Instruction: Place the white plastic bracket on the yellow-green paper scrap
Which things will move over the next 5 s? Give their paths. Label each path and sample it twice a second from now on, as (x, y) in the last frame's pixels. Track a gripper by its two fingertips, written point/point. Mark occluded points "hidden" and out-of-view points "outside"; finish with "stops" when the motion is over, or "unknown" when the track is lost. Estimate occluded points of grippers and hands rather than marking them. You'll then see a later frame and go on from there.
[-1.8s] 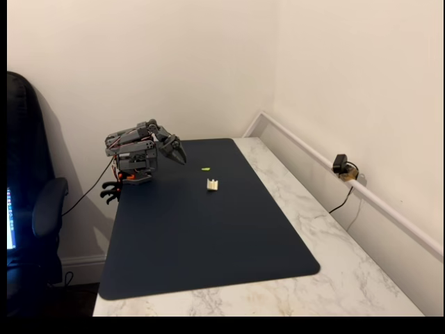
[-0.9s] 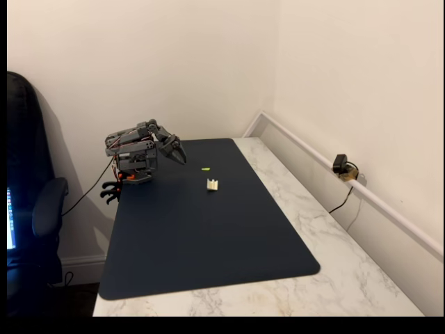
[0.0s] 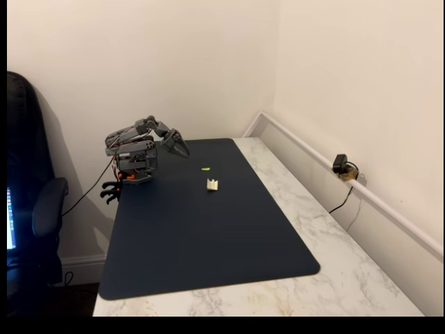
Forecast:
white plastic bracket: (212, 185) (212, 185) (212, 185) (212, 185) (212, 185) (212, 185) (212, 185) (211, 185) (209, 185) (209, 183) (211, 173)
grey robot gripper: (188, 157)/(189, 156) (198, 147)/(201, 145) (201, 153)/(204, 152) (205, 160)/(213, 159) (207, 170)/(225, 169) (207, 182)/(227, 180) (206, 185)/(225, 184) (204, 186)/(223, 186) (203, 185)/(221, 185) (202, 184)/(219, 184) (205, 175)/(218, 174)

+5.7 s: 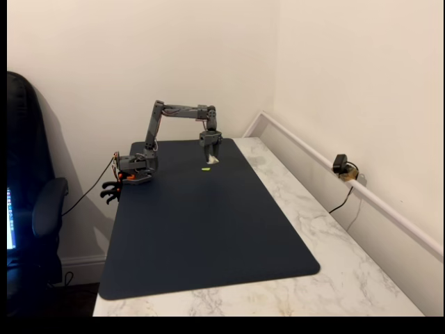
white plastic bracket: (212, 159) (212, 162) (207, 166) stops
grey robot gripper: (208, 163)/(216, 159) (208, 166)/(215, 161) (202, 169)/(209, 164) (200, 166)/(209, 161) (200, 151)/(202, 149) (193, 150)/(195, 148) (194, 156)/(196, 154) (189, 163)/(191, 161) stops

